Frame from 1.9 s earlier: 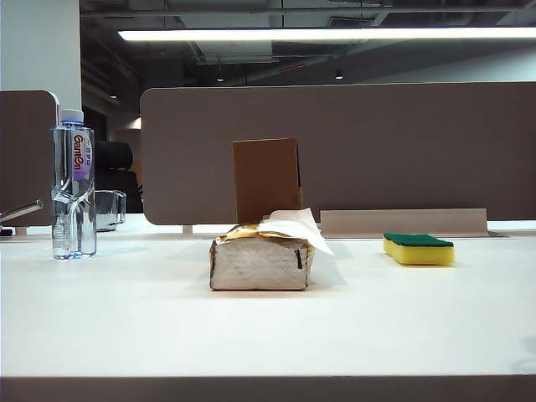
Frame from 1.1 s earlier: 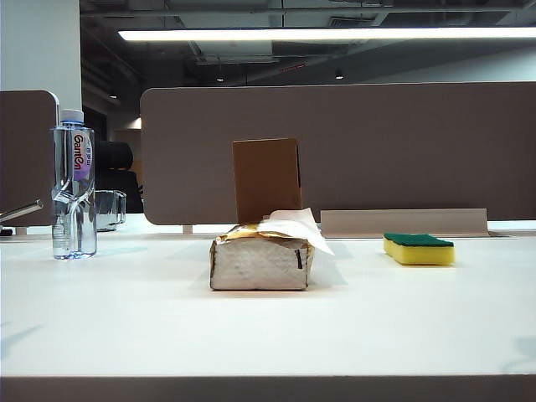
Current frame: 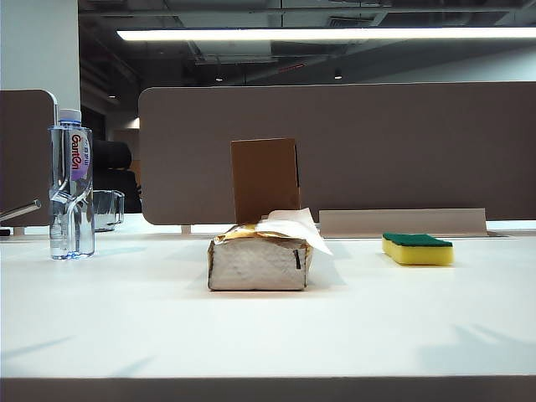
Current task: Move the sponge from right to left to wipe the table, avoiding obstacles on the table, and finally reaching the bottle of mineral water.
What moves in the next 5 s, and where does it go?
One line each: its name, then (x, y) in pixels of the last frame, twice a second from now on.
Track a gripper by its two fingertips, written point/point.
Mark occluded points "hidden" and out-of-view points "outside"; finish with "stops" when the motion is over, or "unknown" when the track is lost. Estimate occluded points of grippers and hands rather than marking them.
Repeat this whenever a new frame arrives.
yellow and green sponge: (419, 250) (419, 250) (419, 250) (419, 250) (419, 250) (419, 250) (419, 250) (417, 250) (416, 247) (420, 248) (430, 250)
right gripper: outside outside (439, 58)/(499, 97) (427, 107)/(483, 141) (420, 184)/(473, 211) (413, 219)/(463, 242) (403, 229)/(452, 251) (403, 239)/(448, 253) (418, 242)/(435, 249) (425, 244)/(435, 248) (435, 246)/(445, 250)

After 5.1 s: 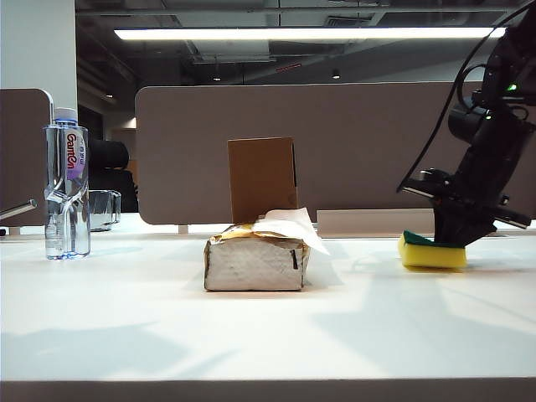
yellow and green sponge: (431, 250) (448, 257) (470, 266) (505, 281) (534, 295) (534, 302) (529, 307) (484, 308) (394, 306) (290, 307) (242, 307)
right gripper: (436, 246)/(446, 250) (453, 252)/(464, 257) (476, 260)/(487, 265) (517, 274)/(528, 279) (534, 286)/(534, 291) outside outside (494, 296)/(502, 303) (396, 296)/(413, 304) (301, 297)/(318, 305) (260, 298)/(278, 306)

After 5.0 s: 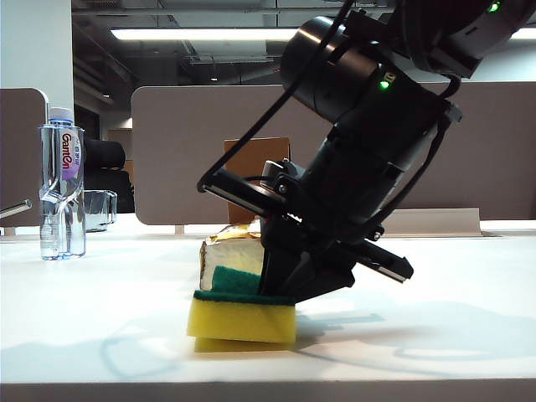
yellow and green sponge: (241, 307) (229, 310) (218, 315) stops
right gripper: (260, 298)/(277, 306) (249, 298)/(274, 307) (222, 294)/(272, 313) (231, 263)/(285, 285) (290, 145)/(335, 164) (411, 80)/(451, 99) (505, 45)/(521, 66) outside outside outside outside
left gripper: outside outside outside outside outside outside outside (19, 33)/(0, 96) (106, 132)/(65, 194) (169, 202)/(117, 261) (209, 241)/(155, 296)

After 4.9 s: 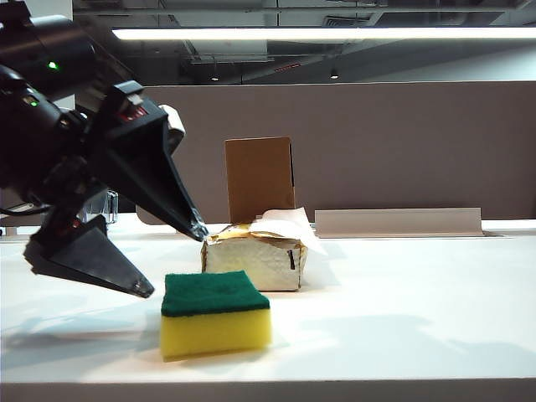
yellow and green sponge: (216, 316) (217, 316) (225, 317) (227, 318) (186, 311) (118, 305) (32, 302) (8, 299) (3, 296) (0, 291) (1, 283)
left gripper: (205, 239)/(152, 294) (230, 257)/(173, 305) (244, 285)/(196, 311) (226, 304)/(206, 311) (176, 299)/(161, 306) (105, 294)/(95, 301) (20, 291)/(18, 297) outside outside outside outside

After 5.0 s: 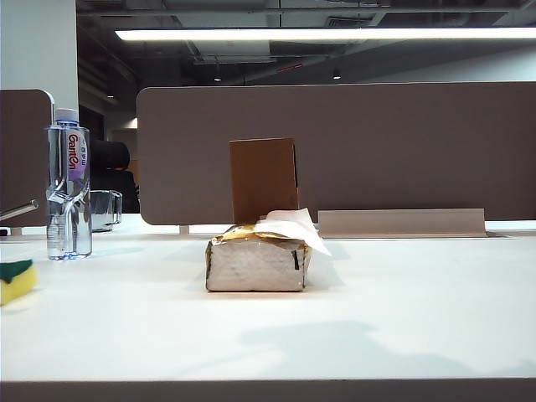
yellow and green sponge: (0, 284) (10, 275) (27, 265) (32, 261) (25, 261) stops
left gripper: outside outside (17, 252)/(8, 258) (24, 250)/(14, 256) (17, 252)/(7, 257) (19, 247)/(0, 258) (22, 207)/(0, 228) outside outside outside outside

